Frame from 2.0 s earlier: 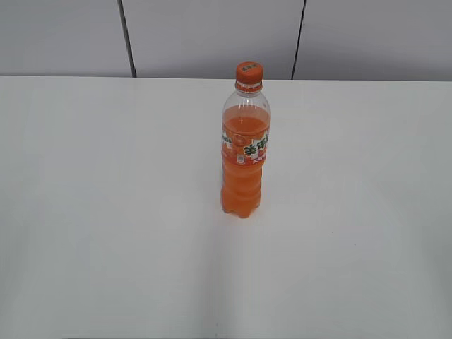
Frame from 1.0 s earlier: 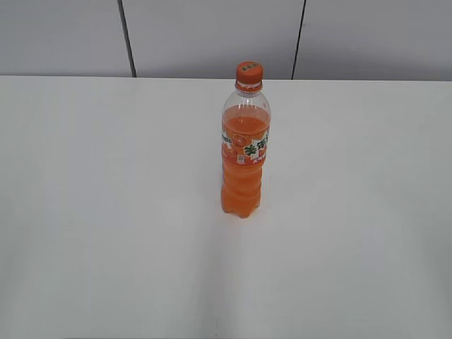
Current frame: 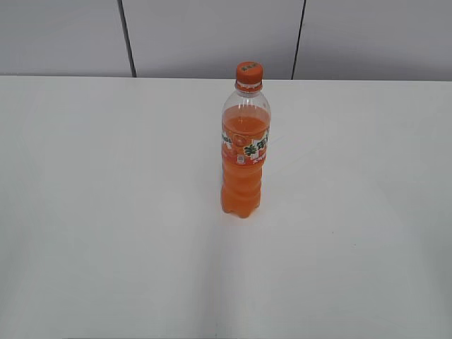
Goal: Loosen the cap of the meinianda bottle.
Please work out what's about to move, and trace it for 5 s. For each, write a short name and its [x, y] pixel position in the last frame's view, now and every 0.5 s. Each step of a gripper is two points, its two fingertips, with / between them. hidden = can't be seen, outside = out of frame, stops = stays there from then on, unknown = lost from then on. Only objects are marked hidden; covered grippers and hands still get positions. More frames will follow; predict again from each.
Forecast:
robot's left gripper: outside outside outside outside outside outside outside outside/[24, 21] [82, 69]/[102, 85] [122, 120]/[133, 139] [148, 144]/[152, 161]

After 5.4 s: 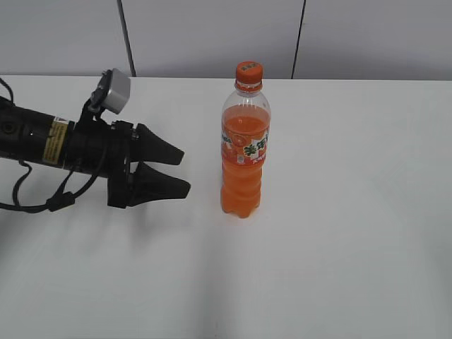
robot's left gripper: [181, 153]/[186, 174] [209, 147]/[217, 172] [222, 150]/[231, 172] [226, 153]/[236, 175] [233, 151]/[245, 171] [243, 151]/[257, 172] [242, 152]/[255, 174] [242, 159]/[251, 176] stops

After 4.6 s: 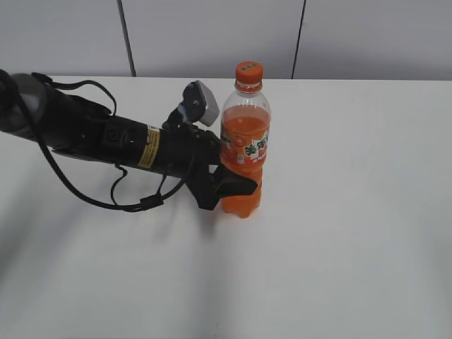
robot's right gripper: outside outside outside outside outside outside outside outside [374, 28]/[409, 21] [312, 46]/[348, 37] [281, 35]/[318, 28]

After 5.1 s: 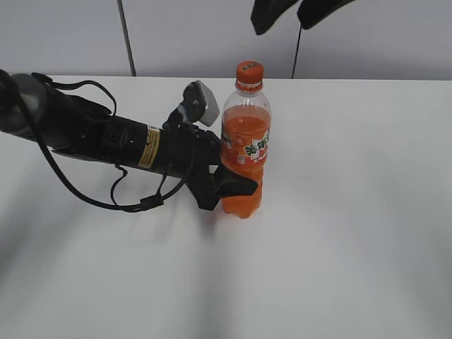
robot's right gripper: [265, 32]/[303, 24] [244, 55]/[280, 46] [242, 77]/[275, 67] [243, 80]/[276, 69] [248, 78]/[268, 72] [246, 81]/[262, 72] [249, 85]/[256, 69] [255, 88]/[250, 69] [262, 87]/[250, 69] [266, 85]/[251, 68] [271, 81]/[255, 64]

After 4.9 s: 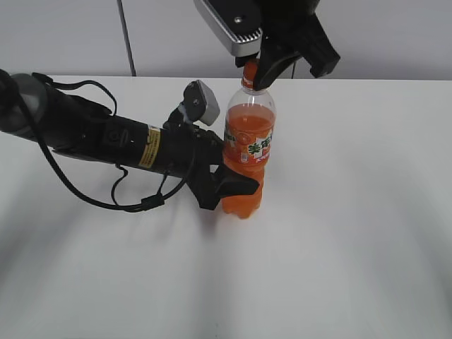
orange bottle cap: [256, 70] [248, 73] [243, 61] [234, 51] [240, 41] [245, 36] [245, 34] [289, 22] [372, 6] [432, 2] [448, 13]
robot's right gripper: [271, 81]/[255, 64] [259, 85]/[241, 69] [260, 74]/[239, 60] [248, 68]/[233, 48] [244, 47]/[245, 27] [234, 41]/[252, 32] [231, 36]/[255, 36] [289, 21]/[312, 21] [372, 8]/[393, 7] [434, 5]/outside [448, 6]/outside

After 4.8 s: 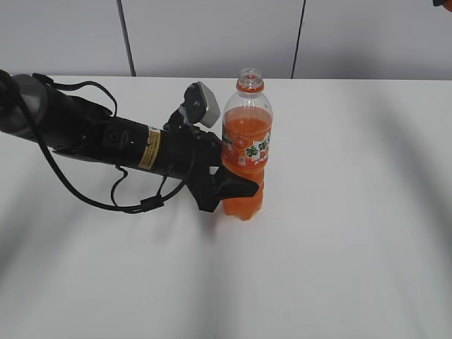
orange bottle cap: [451, 1] [444, 32] [427, 87] [411, 143] [397, 186] [391, 195] [391, 196] [387, 196] stops
robot's right gripper: [448, 5]/outside [434, 47]/outside [413, 108]/[432, 106] [398, 170]/[415, 168] [390, 187]/[407, 185] [385, 196]/[402, 194] [384, 197]/[403, 195] [379, 200]/[409, 196] [390, 182]/[423, 179] [409, 177]/[444, 172] [439, 151]/outside

